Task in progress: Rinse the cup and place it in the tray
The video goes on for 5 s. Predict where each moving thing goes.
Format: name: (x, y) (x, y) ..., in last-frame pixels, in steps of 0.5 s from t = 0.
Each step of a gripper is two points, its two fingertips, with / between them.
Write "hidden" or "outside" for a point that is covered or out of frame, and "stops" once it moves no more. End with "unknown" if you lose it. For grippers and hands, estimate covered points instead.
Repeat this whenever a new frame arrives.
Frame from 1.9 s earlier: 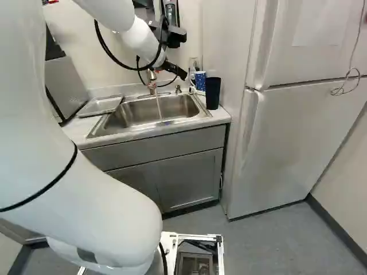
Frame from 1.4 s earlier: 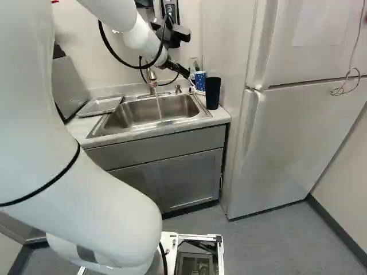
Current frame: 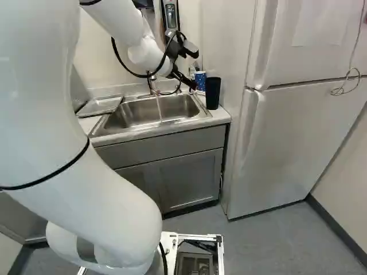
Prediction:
robot gripper: (197, 88)/(193, 84) (200, 94)/(192, 83) (204, 98)/(190, 83) (209, 101)/(195, 87) (213, 104)/(202, 90) (218, 106)/(206, 90) (221, 104)/(210, 89) (222, 102)/(211, 88) (223, 99)/(215, 90) (222, 96)/(215, 88) (221, 93)/(213, 85)

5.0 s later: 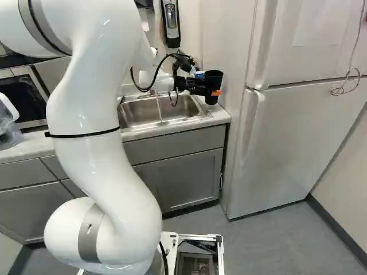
dark navy plastic cup: (213, 87) (212, 78) (210, 69) (206, 68) (203, 68) (201, 66) (199, 63) (195, 62) (193, 62) (191, 60) (188, 60)
robot gripper: (221, 93)/(213, 85) (220, 85)/(212, 77) (219, 75)/(210, 68) (216, 72)/(206, 66) (212, 72)/(201, 66) (210, 70)/(199, 65) (208, 66)/(196, 62) (204, 65)/(192, 62) (202, 66)/(190, 61) (199, 64)/(187, 59) (196, 64)/(183, 60)

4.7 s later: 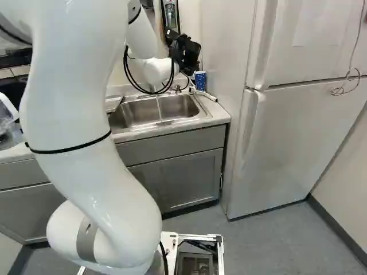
dark navy plastic cup: (190, 60) (187, 61) (184, 65) (182, 72) (182, 78) (181, 82) (180, 87) (176, 92) (170, 96) (163, 100) (158, 101)
robot gripper: (198, 63)/(186, 58) (195, 64)/(182, 61) (193, 68)/(179, 66) (191, 74)/(177, 73) (190, 78)/(176, 78) (189, 83)/(175, 83) (188, 87)/(173, 87) (184, 92)/(170, 92) (178, 95)/(163, 96) (171, 99)/(157, 100) (166, 100)/(152, 101)

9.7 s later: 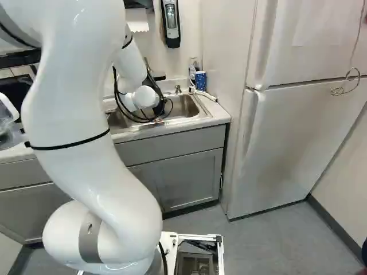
dark navy plastic cup: (158, 101) (153, 101) (145, 100) (140, 97) (136, 92) (132, 86) (127, 82) (123, 80) stops
robot gripper: (166, 100)/(151, 101) (161, 100)/(146, 101) (153, 99)/(139, 101) (148, 96)/(133, 98) (144, 91)/(129, 93) (140, 86)/(125, 88) (135, 83)/(120, 83) (130, 83)/(117, 80) (128, 85)/(116, 77) (126, 86)/(117, 75) (124, 86)/(118, 73)

